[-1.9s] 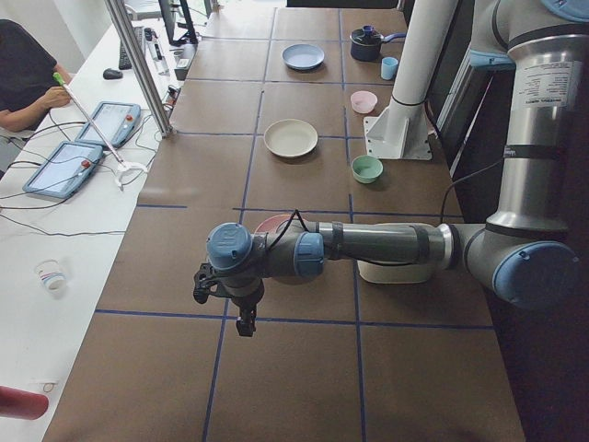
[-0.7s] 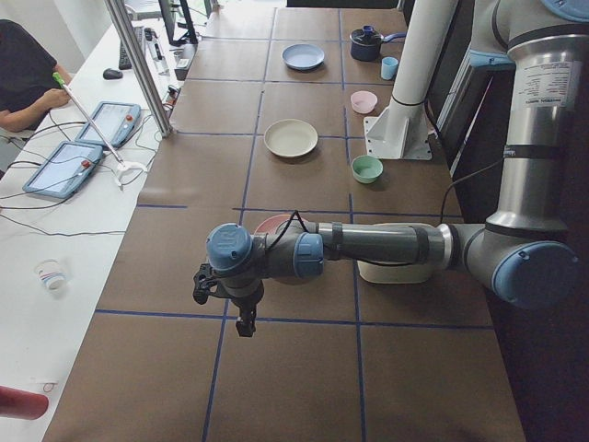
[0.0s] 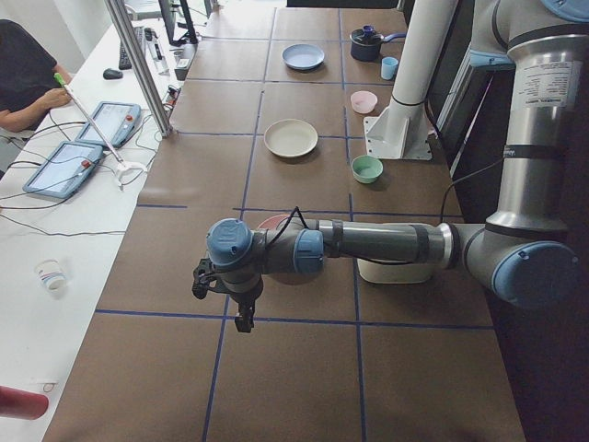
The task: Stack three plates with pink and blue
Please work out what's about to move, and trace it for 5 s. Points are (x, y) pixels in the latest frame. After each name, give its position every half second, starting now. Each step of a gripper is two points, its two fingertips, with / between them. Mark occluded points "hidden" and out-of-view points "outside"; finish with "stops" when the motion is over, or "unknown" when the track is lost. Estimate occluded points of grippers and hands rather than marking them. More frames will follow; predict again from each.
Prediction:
pink plate: (284, 244) (284, 244) (284, 244) (284, 244) (284, 244) (284, 244) (285, 242) (285, 237) (281, 203) (277, 169) (273, 135)
robot's left gripper: (252, 325)/(257, 291) (259, 299)/(262, 269) (280, 279)/(278, 252) (286, 280)/(284, 254) (289, 284)/(287, 259) (290, 281)/(289, 265) (291, 272)/(290, 269) (289, 263)/(288, 262) (274, 234)/(274, 233) (271, 186)/(270, 185) (288, 151)/(287, 150)
robot's right gripper: outside outside outside outside outside outside outside outside (288, 8)/(289, 2) (288, 21)/(290, 15) (290, 29)/(292, 23)

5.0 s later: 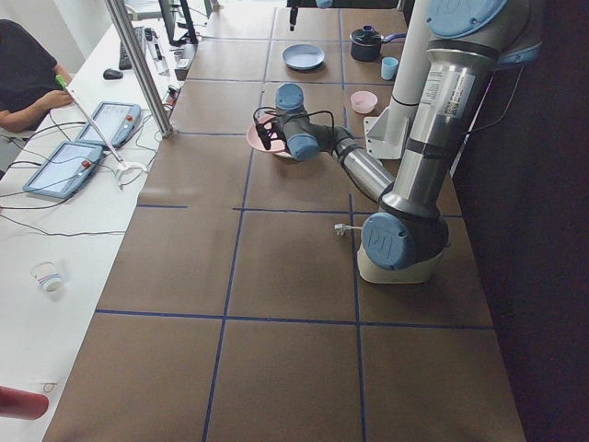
pink plate: (273, 135) (280, 136) (287, 137) stops
blue plate: (303, 56) (303, 56) (303, 56) (303, 56) (303, 56) (303, 56) (302, 56) (298, 56) (289, 55) (274, 55) (275, 79)
robot's left gripper: (288, 151)/(287, 150) (303, 142)/(303, 141) (303, 145)/(302, 142) (306, 147)/(297, 129) (303, 142)/(294, 124) (301, 145)/(291, 126) (300, 146)/(290, 126) (297, 154)/(288, 134) (286, 184)/(284, 164) (269, 217)/(271, 194) (254, 250)/(259, 223)
robot's right gripper: (290, 29)/(292, 23) (291, 32)/(293, 26) (291, 32)/(293, 26) (291, 34)/(293, 28) (295, 43)/(297, 36) (297, 46)/(299, 40) (298, 47)/(299, 45) (298, 45)/(298, 44) (291, 43)/(291, 43) (276, 43)/(276, 43) (273, 62)/(273, 62)

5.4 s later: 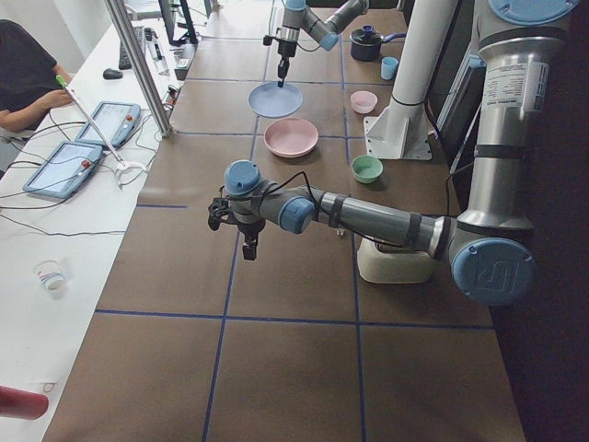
blue plate: (275, 99) (280, 111) (285, 123) (291, 135) stops
robot's left gripper: (254, 257)/(258, 230) (255, 259)/(260, 232) (256, 258)/(260, 232) (256, 259)/(260, 232) (256, 259)/(260, 232) (252, 266)/(257, 238) (252, 291)/(259, 261) (256, 315)/(263, 283) stops
robot's right gripper: (279, 87)/(279, 87) (290, 105)/(290, 105) (294, 109)/(294, 109) (292, 112)/(293, 110) (287, 108)/(290, 102) (273, 82)/(276, 74) (271, 49)/(270, 40) (271, 23)/(269, 15) (282, 13)/(281, 7) (288, 7)/(288, 1) (288, 0)/outside

